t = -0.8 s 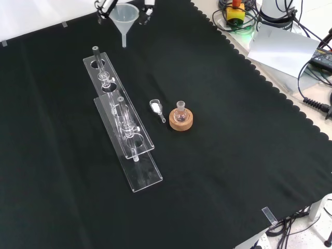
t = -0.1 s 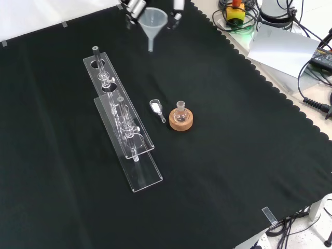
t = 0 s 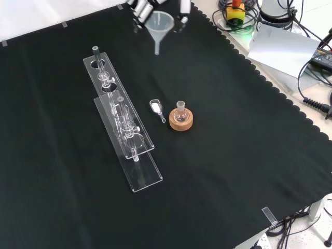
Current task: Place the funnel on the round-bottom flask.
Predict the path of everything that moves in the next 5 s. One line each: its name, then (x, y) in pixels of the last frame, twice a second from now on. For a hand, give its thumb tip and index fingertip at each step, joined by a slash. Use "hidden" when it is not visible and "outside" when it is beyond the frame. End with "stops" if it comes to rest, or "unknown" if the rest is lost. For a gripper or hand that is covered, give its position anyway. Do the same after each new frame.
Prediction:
translucent plastic funnel: (159, 26) (174, 44) (178, 56) (185, 67) (193, 76) (191, 76) (187, 75) (182, 74) (183, 77) (184, 81) (185, 83)
white five-fingered robot hand: (175, 31)/(136, 31) (190, 49)/(151, 51) (195, 60)/(157, 65) (201, 70)/(164, 77) (210, 77)/(173, 87) (208, 78)/(171, 88) (203, 77)/(166, 86) (198, 76)/(161, 85) (199, 79)/(162, 88) (200, 83)/(163, 92) (201, 85)/(164, 94)

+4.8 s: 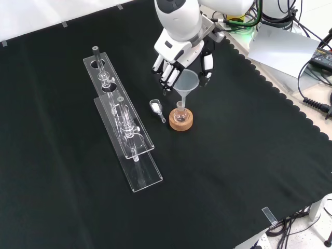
translucent plastic funnel: (185, 83) (184, 82) (183, 81) (181, 81) (179, 83) (180, 85) (181, 88) (181, 90) (180, 90) (180, 91) (180, 94)
white five-fingered robot hand: (201, 85)/(164, 94) (200, 84)/(164, 93) (199, 83)/(163, 92) (196, 83)/(160, 93) (195, 84)/(159, 93) (195, 87)/(160, 97) (196, 90)/(161, 100) (196, 91)/(161, 102) (195, 90)/(160, 102) (197, 89)/(159, 101) (202, 89)/(157, 100)

